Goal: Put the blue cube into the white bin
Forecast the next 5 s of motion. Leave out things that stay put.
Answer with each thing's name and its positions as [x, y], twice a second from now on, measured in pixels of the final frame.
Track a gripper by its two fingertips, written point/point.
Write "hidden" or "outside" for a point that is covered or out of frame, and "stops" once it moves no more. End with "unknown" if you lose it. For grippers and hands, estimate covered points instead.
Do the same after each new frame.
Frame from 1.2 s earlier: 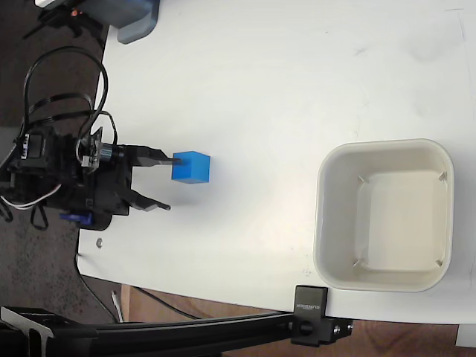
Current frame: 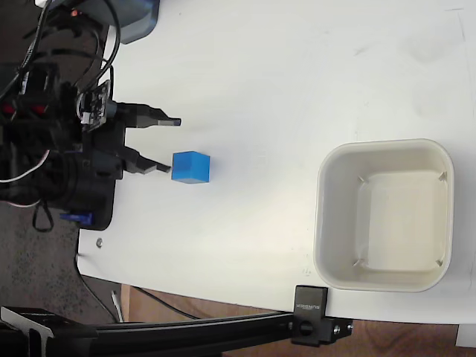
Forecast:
blue cube: [191, 167] [191, 167] [191, 167] [191, 167] [191, 167] [191, 167] [201, 163] [273, 162] [338, 194] [398, 210] [422, 212]
black gripper: [181, 122]/[170, 169] [183, 125]/[172, 171] [188, 134]/[178, 179] [195, 140]/[185, 185] [200, 145]/[191, 187] [201, 148]/[194, 184] [212, 144]/[206, 179] [285, 139]/[281, 182] [352, 168]/[348, 218] [373, 180]/[363, 245] [273, 163]/[256, 227]

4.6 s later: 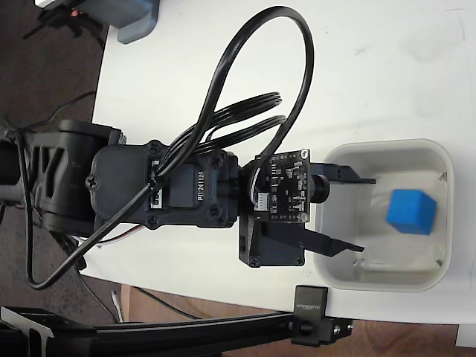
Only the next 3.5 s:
blue cube: [411, 212] [425, 212] stops
black gripper: [376, 181]/[364, 249] [247, 159]/[229, 221] [181, 162]/[167, 210] [181, 162]/[169, 209] stops

